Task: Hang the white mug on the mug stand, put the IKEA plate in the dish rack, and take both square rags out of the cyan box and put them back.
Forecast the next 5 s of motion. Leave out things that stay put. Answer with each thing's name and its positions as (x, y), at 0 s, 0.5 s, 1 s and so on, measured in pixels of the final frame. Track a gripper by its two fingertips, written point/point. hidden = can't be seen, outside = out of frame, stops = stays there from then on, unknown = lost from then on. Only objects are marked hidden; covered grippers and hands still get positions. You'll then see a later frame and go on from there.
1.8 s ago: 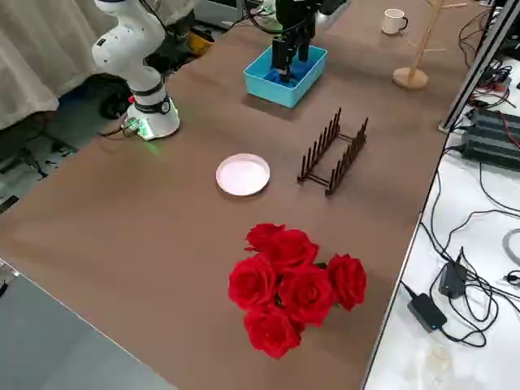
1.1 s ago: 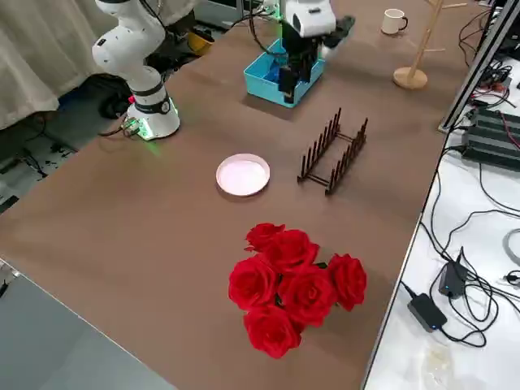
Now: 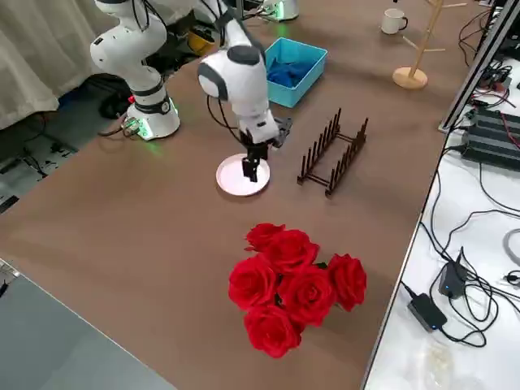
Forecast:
white mug: (394, 21) (398, 18) (401, 14) (405, 11) (411, 11) (417, 10) (421, 11) (422, 15) (423, 20) (425, 27) (427, 32)
pink plate: (243, 175) (246, 175) (248, 176) (251, 172) (254, 151) (257, 129) (267, 115) (286, 110) (306, 106) (315, 115) (320, 127)
robot's left gripper: outside (394, 12)/(396, 7) (397, 10)/(397, 9) outside outside outside outside (431, 1)/(431, 1) (428, 5)/(429, 5) (426, 12)/(427, 12) (429, 8)/(435, 5)
robot's right gripper: (255, 180)/(264, 160) (245, 202)/(253, 182) (245, 206)/(253, 189) (250, 200)/(251, 197) (248, 193)/(249, 193) (249, 162)/(249, 161) (260, 92)/(261, 92) (288, 82)/(288, 82) (306, 86)/(306, 87) (313, 97)/(313, 98) (321, 109)/(321, 110)

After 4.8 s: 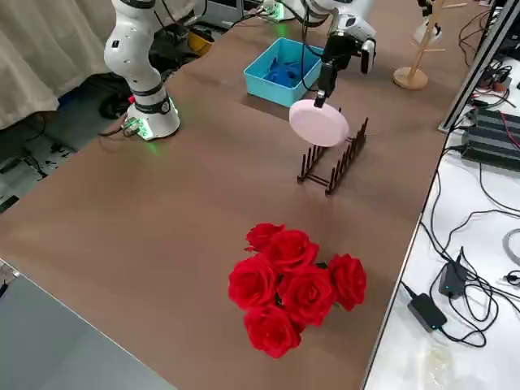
pink plate: (319, 123) (322, 133) (325, 142) (325, 149) (323, 153) (323, 155) (323, 158) stops
robot's left gripper: (428, 11)/(431, 10) outside outside outside outside (310, 24)/(325, 22) (297, 47)/(312, 42) (296, 55)/(310, 50) (293, 62)/(307, 58) (290, 73)/(302, 68) (299, 73)/(300, 73)
robot's right gripper: (318, 105)/(318, 106) (324, 116)/(324, 116) (323, 129)/(323, 129) (322, 136)/(322, 136) (321, 139)/(321, 139) (318, 141)/(320, 145) (319, 134)/(325, 144) (327, 123)/(337, 129) (329, 101)/(346, 102) (318, 83)/(336, 76) (305, 94)/(319, 80)

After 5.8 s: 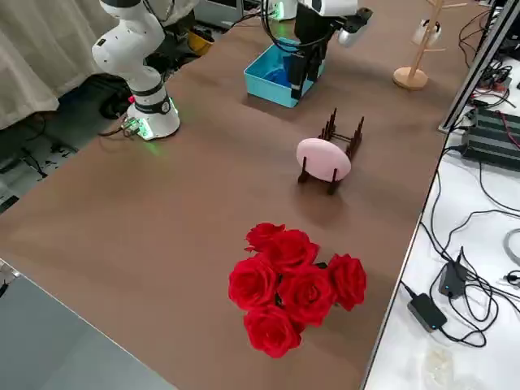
blue square rag: (297, 65) (322, 35) (345, 13) (358, 22) (370, 32) (373, 25) (376, 19) (375, 24) (373, 33) (371, 41) (375, 27)
robot's left gripper: (307, 58)/(307, 58) (316, 34)/(316, 34) outside (370, 1)/(371, 1) (378, 27)/(378, 27) (377, 33)/(377, 33) (380, 19)/(380, 18) (383, 4)/(383, 4) (382, 21)/(382, 21) (374, 38)/(374, 38) (376, 32)/(376, 32)
robot's right gripper: (297, 96)/(311, 80) (288, 92)/(304, 74) (275, 86)/(292, 68) (285, 64)/(294, 46) (305, 42)/(303, 27) (305, 61)/(303, 46) (289, 66)/(289, 53) (279, 66)/(279, 54) (278, 76)/(278, 66) (278, 84)/(279, 76) (291, 71)/(291, 71)

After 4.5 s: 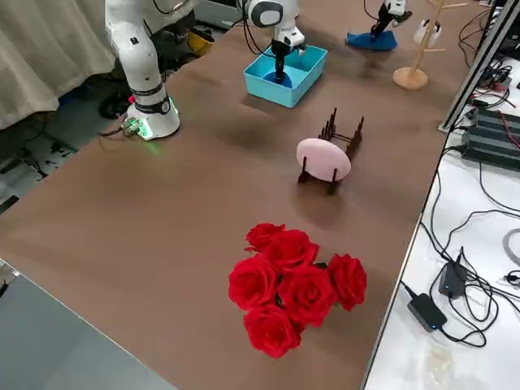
blue square rag: (371, 41) (375, 27) (378, 13) hidden hidden hidden hidden hidden (306, 47) (303, 54) (301, 61)
blue square rag: (278, 80) (284, 78) (290, 77) (284, 98) (269, 133) (254, 168) (257, 170) (265, 163) (272, 154) (273, 136) (275, 117)
robot's left gripper: (374, 38)/(374, 38) (376, 32)/(376, 32) (383, 10)/(383, 10) (385, 1)/(385, 1) outside outside outside (309, 22)/(309, 22) (299, 42)/(300, 41) (299, 43)/(310, 38) (339, 14)/(350, 6)
robot's right gripper: (278, 84)/(279, 76) (291, 71)/(291, 71) (299, 53)/(299, 52) (288, 81)/(289, 80) (278, 118)/(278, 118) (255, 155)/(256, 154) (243, 178)/(243, 177) (273, 149)/(274, 148) (275, 150)/(275, 149) (248, 177)/(248, 176) (265, 121)/(265, 120)

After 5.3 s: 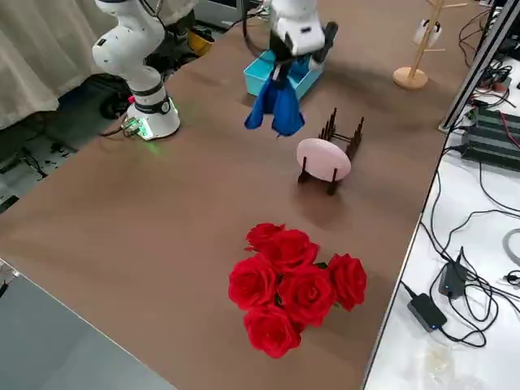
blue square rag: (276, 106) (288, 70) (292, 50) (288, 49) (280, 59) (279, 62) (278, 69) (278, 78) stops
robot's right gripper: (280, 86)/(280, 85) (295, 47)/(296, 46) (298, 24)/(299, 23) (289, 35)/(289, 35) (280, 46)/(281, 46) (280, 47)/(280, 47) (276, 53)/(280, 49) (288, 57)/(301, 46) (306, 66)/(325, 52) (296, 98)/(317, 77) (286, 82)/(308, 62)

